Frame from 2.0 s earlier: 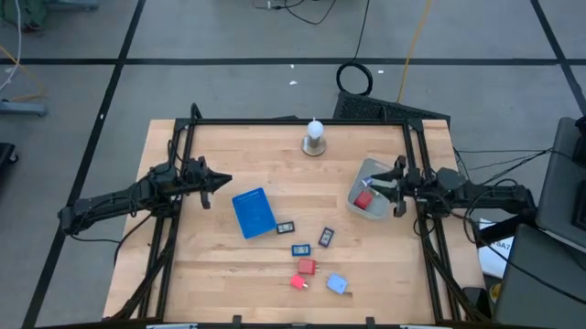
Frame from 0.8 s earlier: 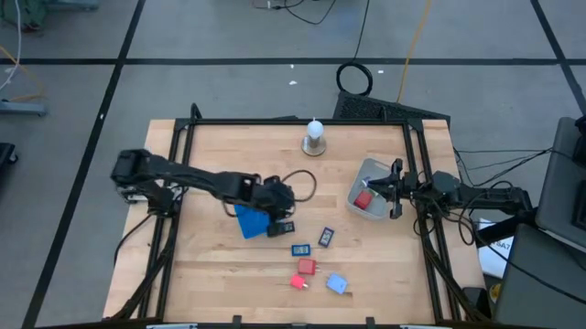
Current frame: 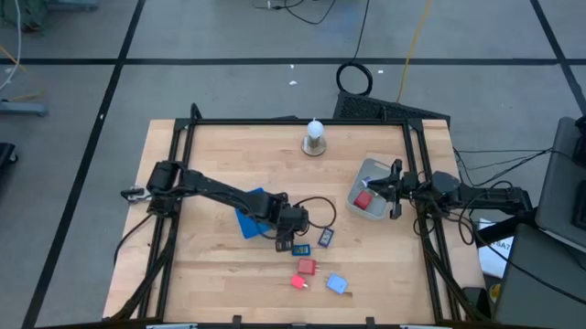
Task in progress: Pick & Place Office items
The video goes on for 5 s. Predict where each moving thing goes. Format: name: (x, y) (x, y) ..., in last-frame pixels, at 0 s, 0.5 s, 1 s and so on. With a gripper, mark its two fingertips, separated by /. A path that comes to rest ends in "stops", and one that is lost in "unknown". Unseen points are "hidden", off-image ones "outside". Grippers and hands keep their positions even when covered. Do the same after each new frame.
black battery: hidden hidden hidden hidden hidden (279, 208) (259, 202) hidden hidden hidden hidden
robot's left gripper: (290, 217)/(291, 231) (288, 219)/(290, 232) (290, 218)/(289, 232) (288, 220)/(287, 234) (292, 224)/(291, 232) (290, 207)/(289, 216) (257, 196)/(257, 205) (248, 187)/(249, 195) (261, 200)/(263, 208) (256, 206)/(259, 213) (256, 202)/(260, 217)

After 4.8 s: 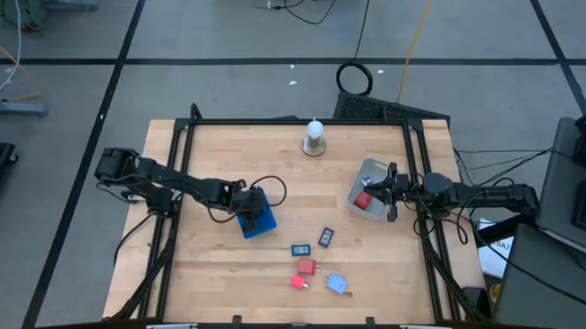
robot's left gripper: (256, 205)/(259, 213) (258, 195)/(262, 213) (240, 179)/(243, 186) (235, 185)/(235, 185) (235, 186)/(235, 187) (235, 187)/(235, 187) (235, 188)/(235, 189) (235, 190)/(235, 191) (235, 195)/(235, 196) (234, 202)/(234, 203) (234, 203)/(233, 205)
robot's right gripper: (364, 190)/(364, 188) (364, 190)/(364, 188) (364, 190)/(364, 188) (364, 190)/(364, 188) (364, 190)/(364, 189) (364, 190)/(364, 189) (367, 198)/(366, 196) (358, 208)/(358, 208) (346, 247)/(346, 247) (330, 284)/(330, 280) (329, 291)/(337, 273)

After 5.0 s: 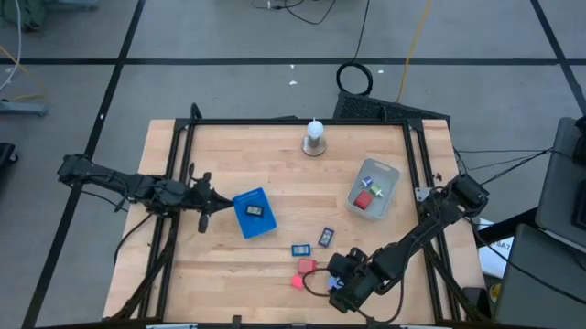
light blue charger: (337, 283) hidden hidden (321, 256) (341, 224) (357, 199) (363, 195) (370, 191) hidden hidden (379, 195)
robot's left gripper: (234, 203)/(233, 205) (233, 206)/(233, 207) (233, 205)/(233, 207) (233, 205)/(233, 207) (234, 203)/(234, 204) (234, 197)/(235, 198) (234, 196)/(235, 198) (234, 197)/(235, 198) (234, 197)/(234, 199) (237, 194)/(237, 195) (269, 213)/(269, 213)
robot's right gripper: (329, 291)/(337, 273) (330, 293)/(339, 276) (332, 290)/(339, 274) (319, 282)/(321, 269) (341, 229)/(341, 216) (361, 203)/(361, 191) (369, 190)/(376, 181) (370, 195)/(376, 186) (367, 203)/(377, 188) (351, 199)/(353, 182) (355, 213)/(355, 211)

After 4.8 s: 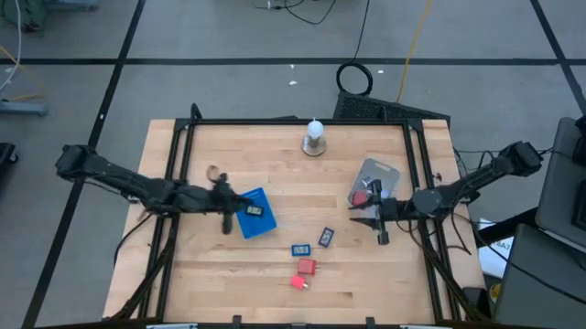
navy battery: (326, 238) (326, 238) (326, 238) (326, 238) (326, 238) (326, 237) hidden hidden hidden hidden (229, 193)
robot's left gripper: (254, 201)/(254, 202) (297, 226)/(297, 226) (328, 222)/(328, 231) (333, 221)/(326, 243) (332, 226)/(324, 248) (331, 224)/(324, 245) (330, 229)/(324, 244) (322, 223)/(315, 241) (270, 207)/(268, 227) (242, 200)/(241, 218) (229, 184)/(232, 200)
robot's right gripper: (350, 216)/(349, 207) (361, 210)/(361, 209) (361, 211)/(361, 210) (360, 212)/(360, 211) (360, 212)/(360, 211) (359, 212)/(359, 212) (359, 212)/(359, 212) (359, 210)/(359, 210) (362, 220)/(362, 219) (357, 206)/(357, 206) (349, 200)/(349, 200)

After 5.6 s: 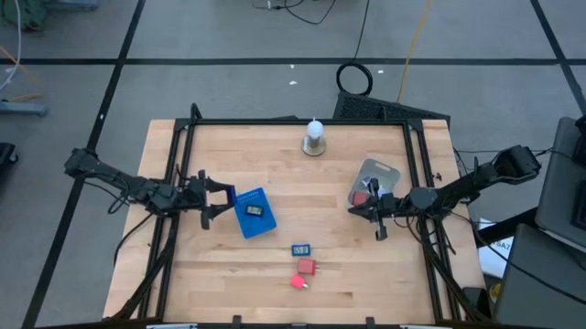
navy battery: (232, 195) hidden hidden hidden hidden (252, 210) stops
robot's left gripper: (232, 188)/(234, 204) (241, 190)/(247, 205) (252, 201)/(258, 216) (251, 202)/(258, 215) (252, 200)/(259, 217) (248, 208)/(248, 212) (230, 195)/(231, 195) (229, 191)/(229, 191) (228, 190)/(229, 191) (229, 191)/(229, 192) (229, 195)/(229, 196)
robot's right gripper: (350, 211)/(350, 211) (349, 204)/(349, 204) (349, 205)/(349, 205) (349, 205)/(349, 205) (349, 205)/(349, 205) (349, 206)/(349, 206) (349, 206)/(349, 206) (349, 210)/(349, 210) (342, 218)/(342, 218) (322, 249)/(322, 249) (315, 273)/(312, 261)

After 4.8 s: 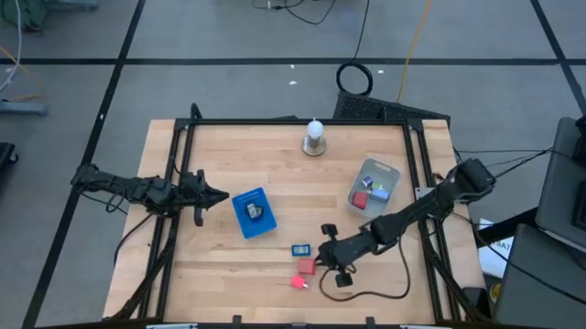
red charger: (307, 267) (307, 267) (307, 267) (306, 264) (310, 263) (333, 240) (361, 200) (361, 188) (361, 181) (365, 191) (365, 193)
robot's right gripper: (315, 263)/(315, 261) (309, 278)/(306, 256) (309, 276)/(310, 255) (309, 272)/(309, 254) (311, 274)/(310, 260) (340, 243)/(334, 229) (365, 210)/(362, 197) (356, 198)/(356, 185) (364, 185)/(369, 175) (371, 193)/(376, 183) (365, 196)/(372, 180)

